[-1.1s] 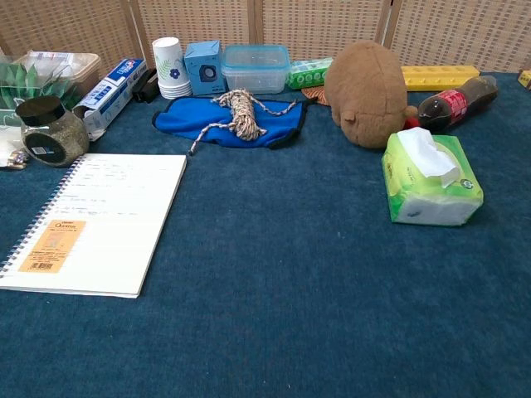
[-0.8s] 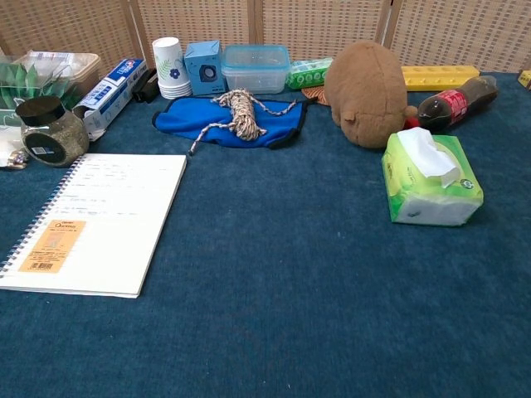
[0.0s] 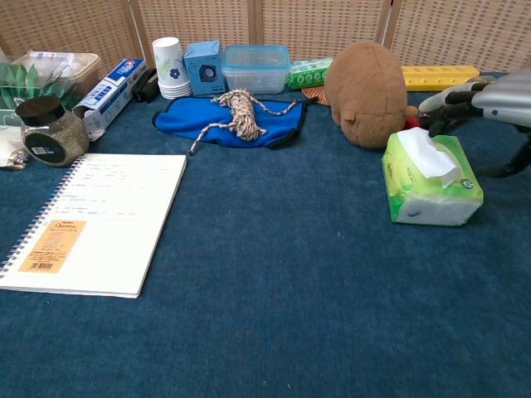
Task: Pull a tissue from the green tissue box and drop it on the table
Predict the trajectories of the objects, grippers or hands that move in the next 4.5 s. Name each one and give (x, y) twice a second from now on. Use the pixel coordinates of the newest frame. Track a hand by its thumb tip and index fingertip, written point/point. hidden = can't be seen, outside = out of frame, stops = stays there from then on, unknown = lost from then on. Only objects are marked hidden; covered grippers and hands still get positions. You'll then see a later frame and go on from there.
white tissue: (428, 155) (425, 156) (420, 160) (431, 123) (429, 85) (388, 115) (335, 214) (318, 260) (314, 274) (314, 274)
five-fingered robot hand: (479, 172)/(431, 135) (442, 158)/(406, 141) (421, 159)/(417, 157) (441, 82)/(437, 77) (448, 21)/(443, 18) (406, 63)/(401, 62) (338, 196)/(327, 185) (323, 245)/(276, 188) (384, 199)/(318, 77) (465, 147)/(425, 10)

